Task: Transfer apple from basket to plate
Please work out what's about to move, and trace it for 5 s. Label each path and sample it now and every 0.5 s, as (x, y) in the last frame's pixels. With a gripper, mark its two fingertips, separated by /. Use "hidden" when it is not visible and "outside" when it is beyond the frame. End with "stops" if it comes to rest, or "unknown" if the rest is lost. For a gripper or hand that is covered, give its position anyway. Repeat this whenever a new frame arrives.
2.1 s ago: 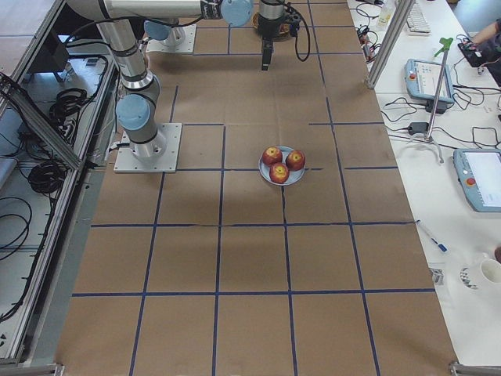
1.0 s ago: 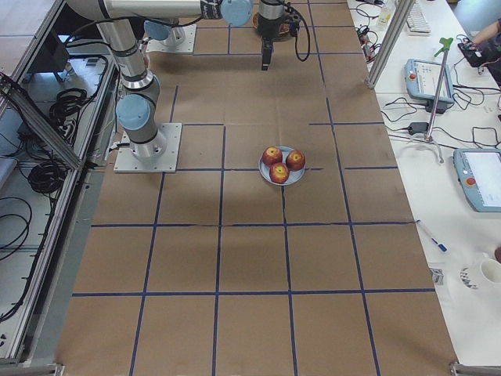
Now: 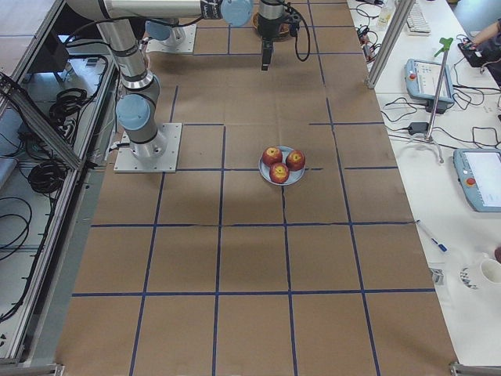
red-yellow apple: hidden hidden hidden hidden hidden hidden hidden hidden (272, 45) (273, 51) (274, 63)
robot's left gripper: outside/(267, 6) (282, 3)/(274, 9) (291, 11)/(281, 15) (290, 15)/(279, 19) (285, 19)/(274, 24) (283, 22)/(273, 26) (282, 24)/(274, 28) (282, 16)/(276, 19) (277, 30)/(273, 35) (272, 55)/(270, 61) (276, 71)/(274, 77)

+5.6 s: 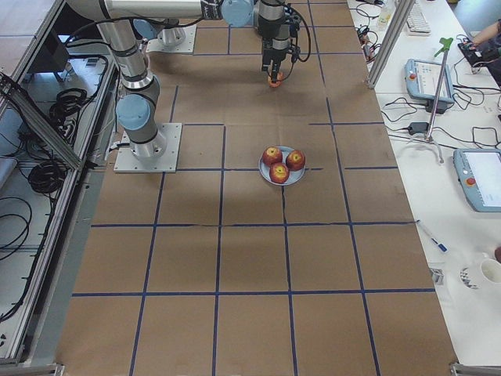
robot's left gripper: (276, 77)/(274, 83) (278, 72)/(275, 83) (281, 49)/(279, 60) outside/(275, 4) outside outside outside outside outside stops
robot's right gripper: (265, 55)/(264, 70) (265, 55)/(264, 70) (265, 55)/(264, 70) (266, 54)/(265, 70) (272, 50)/(273, 65) (281, 38)/(282, 51) (284, 47)/(285, 59) (282, 62)/(283, 75) (279, 73)/(279, 85) (277, 76)/(278, 88) (277, 78)/(277, 85)

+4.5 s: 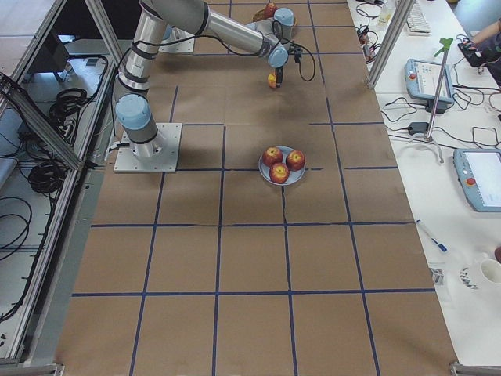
red-yellow apple: (275, 79) (280, 72) (286, 65) (288, 78) (286, 107) (285, 136) (284, 151) stops
robot's right gripper: (277, 76)/(278, 87) (277, 78)/(277, 85) (286, 66)/(287, 73) (294, 68)/(296, 76) (290, 106)/(293, 116) (284, 140)/(288, 150) (282, 150)/(286, 160) (282, 149)/(286, 162) (287, 139)/(294, 156) (290, 104)/(297, 121) (271, 62)/(274, 78)

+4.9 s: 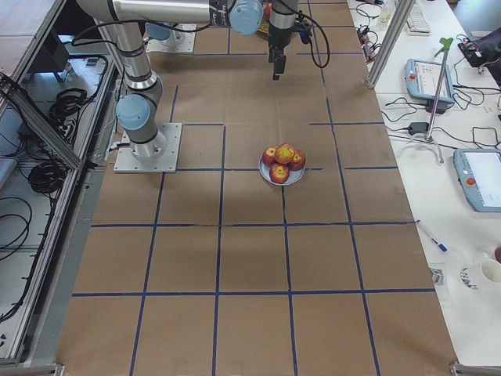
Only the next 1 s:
robot's right gripper: (273, 65)/(277, 81) (260, 55)/(263, 71) (257, 56)/(259, 72)

